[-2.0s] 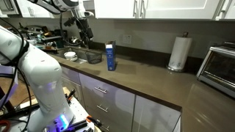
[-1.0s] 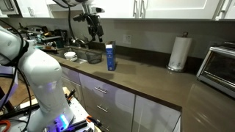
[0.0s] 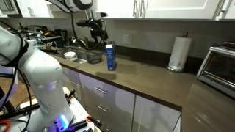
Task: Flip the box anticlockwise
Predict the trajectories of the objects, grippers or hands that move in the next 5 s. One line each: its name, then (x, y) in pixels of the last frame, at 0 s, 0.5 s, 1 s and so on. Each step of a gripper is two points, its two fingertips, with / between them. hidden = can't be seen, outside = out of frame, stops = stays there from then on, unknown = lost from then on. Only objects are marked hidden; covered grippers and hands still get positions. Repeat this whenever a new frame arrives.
gripper: (105, 45)/(98, 44) (109, 51)/(100, 50) (116, 52)/(106, 51) (111, 56)/(101, 54) (110, 55)/(100, 54) (112, 56)/(102, 56) (113, 55)/(104, 55) (115, 56)/(106, 56) (115, 56)/(106, 56) (114, 56)/(107, 57) (114, 57)/(110, 57)

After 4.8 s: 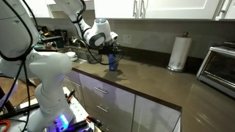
blue cardboard box: (112, 56) (114, 56) (116, 58) (116, 58) (116, 58) (116, 59) (117, 60) (117, 62) (118, 64) (118, 66) (118, 66)
gripper: (114, 56)/(109, 57) (114, 57)/(111, 57) (116, 56)/(113, 57) (117, 55)/(113, 56) (115, 55)/(112, 56) (115, 55)/(111, 56) (115, 55)/(112, 56) (115, 56)/(113, 57) (116, 57)/(113, 59) (116, 59)/(111, 61) (117, 53)/(109, 58)

